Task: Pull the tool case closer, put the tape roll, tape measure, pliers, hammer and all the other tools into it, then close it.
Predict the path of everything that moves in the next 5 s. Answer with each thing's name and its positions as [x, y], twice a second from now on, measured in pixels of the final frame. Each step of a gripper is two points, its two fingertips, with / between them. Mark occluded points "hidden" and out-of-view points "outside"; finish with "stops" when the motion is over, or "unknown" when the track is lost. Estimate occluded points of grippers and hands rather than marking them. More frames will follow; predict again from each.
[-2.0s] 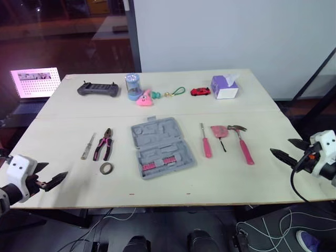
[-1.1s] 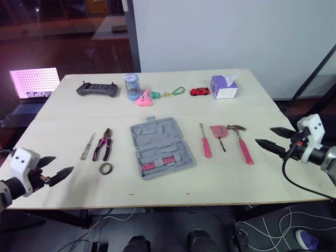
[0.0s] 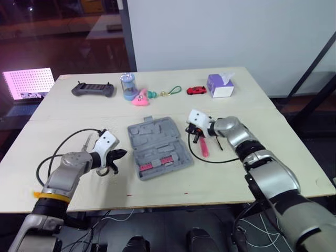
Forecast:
grey tool case: [159, 148] [154, 149] [157, 154] [155, 156] [156, 157] [157, 165] [157, 176] [157, 181] [158, 183] [159, 185] [161, 184]
black tape roll: [103, 170] [99, 172] [98, 173] [97, 174] [98, 173] hidden [100, 173] [100, 173] [102, 172] [104, 171] [106, 169]
pink tape measure: hidden [211, 130] [211, 130] [208, 129] [210, 129] [210, 130] [211, 131] [212, 131] [213, 131] [216, 132] [219, 133]
pink and black pliers: [101, 146] [97, 147] [96, 148] [94, 149] [96, 148] [95, 148] [97, 149] [98, 149] [99, 148] [102, 147] [104, 145]
left gripper: [126, 151]/[127, 152] [129, 152]/[129, 154] [131, 153]/[131, 154] [130, 155]/[129, 157] [131, 156]/[131, 157] [131, 164]/[131, 166] [131, 173]/[130, 175] [131, 177]/[130, 178] [132, 179]/[131, 180] [133, 181]/[132, 182] [113, 181]/[114, 183]
right gripper: [186, 129]/[185, 131] [176, 140]/[175, 142] [176, 144]/[175, 145] [183, 144]/[182, 146] [176, 148]/[175, 150] [177, 156]/[176, 157] [179, 167]/[178, 168] [180, 172]/[179, 173] [181, 174]/[180, 175] [183, 175]/[182, 177] [213, 167]/[212, 171]

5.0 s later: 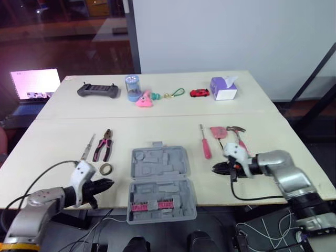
black tape roll: [106, 169] [107, 169] [106, 169] [109, 167] [109, 166] [109, 166] [109, 166] [110, 166] hidden hidden [136, 143]
left gripper: [113, 181]/[114, 183] [53, 182]/[72, 188] [54, 180]/[74, 187] [57, 191]/[81, 192] [78, 175]/[99, 176] [103, 165]/[116, 166] [107, 164]/[122, 165] [110, 164]/[124, 164] [112, 154]/[120, 155] [120, 145]/[123, 146] [141, 144]/[143, 148]
right gripper: [213, 167]/[212, 171] [249, 153]/[239, 166] [225, 139]/[218, 155] [184, 136]/[186, 158] [177, 137]/[177, 159] [178, 141]/[177, 163] [179, 140]/[178, 161] [178, 138]/[177, 159] [181, 139]/[179, 160] [181, 141]/[179, 162] [177, 149]/[172, 171]

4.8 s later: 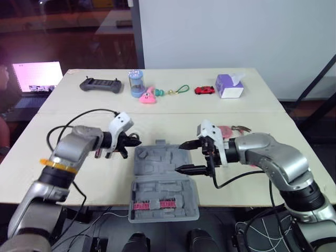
black tape roll: [134, 139] [139, 149] [139, 152] [139, 153] stops
left gripper: [140, 140]/[142, 143] [142, 150]/[144, 155] [142, 151]/[143, 158] [140, 147]/[142, 159] [139, 145]/[143, 157] [141, 145]/[145, 154] [143, 148]/[146, 154] [138, 141]/[143, 148] [94, 152]/[107, 159] [55, 166]/[74, 171] [81, 158]/[97, 169]
right gripper: [178, 148]/[175, 170] [175, 151]/[169, 173] [177, 150]/[170, 171] [178, 149]/[171, 170] [178, 148]/[171, 170] [177, 147]/[171, 169] [177, 148]/[171, 169] [195, 142]/[187, 159] [242, 145]/[229, 156] [277, 149]/[261, 157] [254, 142]/[240, 154]

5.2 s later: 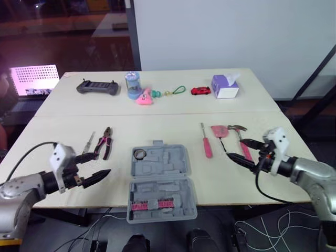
pink tape measure: [220, 131] [219, 131] [218, 131] [216, 130] [220, 145] [220, 159] [220, 173] [220, 184] [220, 184] [220, 183] [218, 176]
left gripper: [98, 154]/[111, 170] [136, 140]/[144, 162] [133, 143]/[144, 163] [127, 141]/[140, 160] [145, 146]/[155, 167] [150, 150]/[159, 171] [155, 153]/[163, 174] [158, 155]/[165, 177] [153, 156]/[160, 178] [149, 156]/[156, 179] [145, 157]/[152, 180]
right gripper: [240, 140]/[226, 153] [227, 142]/[211, 147] [223, 138]/[211, 139] [219, 138]/[215, 138] [223, 155]/[220, 156] [224, 170]/[216, 172] [225, 185]/[212, 189] [225, 196]/[210, 201] [223, 187]/[211, 198] [220, 178]/[213, 195] [216, 167]/[212, 185]

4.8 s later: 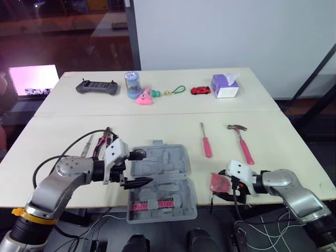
pink tape measure: [220, 183] [213, 162] [193, 155] [176, 151] [175, 152] stops
left gripper: [146, 156]/[154, 179] [141, 159]/[148, 181] [128, 166]/[139, 185] [117, 171]/[131, 189] [116, 171]/[130, 188] [117, 173]/[132, 190] [118, 174]/[133, 192] [122, 169]/[136, 187] [125, 164]/[138, 183] [121, 160]/[135, 177] [96, 167]/[113, 179]
right gripper: [218, 173]/[214, 193] [212, 154]/[207, 170] [192, 148]/[189, 162] [175, 146]/[175, 158] [174, 147]/[175, 159] [173, 148]/[174, 160] [172, 144]/[174, 156] [170, 142]/[171, 154] [172, 145]/[171, 153] [173, 147]/[171, 153] [205, 153]/[198, 160]

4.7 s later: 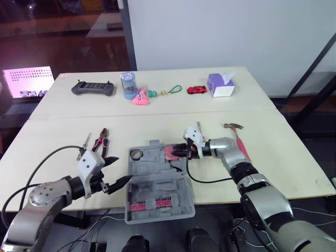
pink and black pliers: [100, 145] [102, 145] [103, 145] [103, 145] [105, 144] [108, 142] [106, 142] [107, 142] [108, 137] [134, 149] [155, 159]
left gripper: [119, 158]/[133, 175] [84, 172]/[103, 182] [50, 186]/[72, 188] [46, 181]/[70, 181] [59, 173]/[84, 170] [77, 151]/[99, 149] [96, 136]/[113, 133] [102, 138]/[115, 138] [103, 134]/[116, 133] [136, 143]/[141, 151] [161, 150]/[162, 166]
right gripper: [173, 148]/[171, 153] [221, 156]/[212, 163] [269, 165]/[253, 173] [253, 150]/[238, 161] [199, 138]/[194, 156] [182, 135]/[181, 157] [183, 134]/[178, 154] [188, 136]/[183, 154] [188, 131]/[183, 150] [179, 136]/[176, 158] [170, 142]/[169, 164]

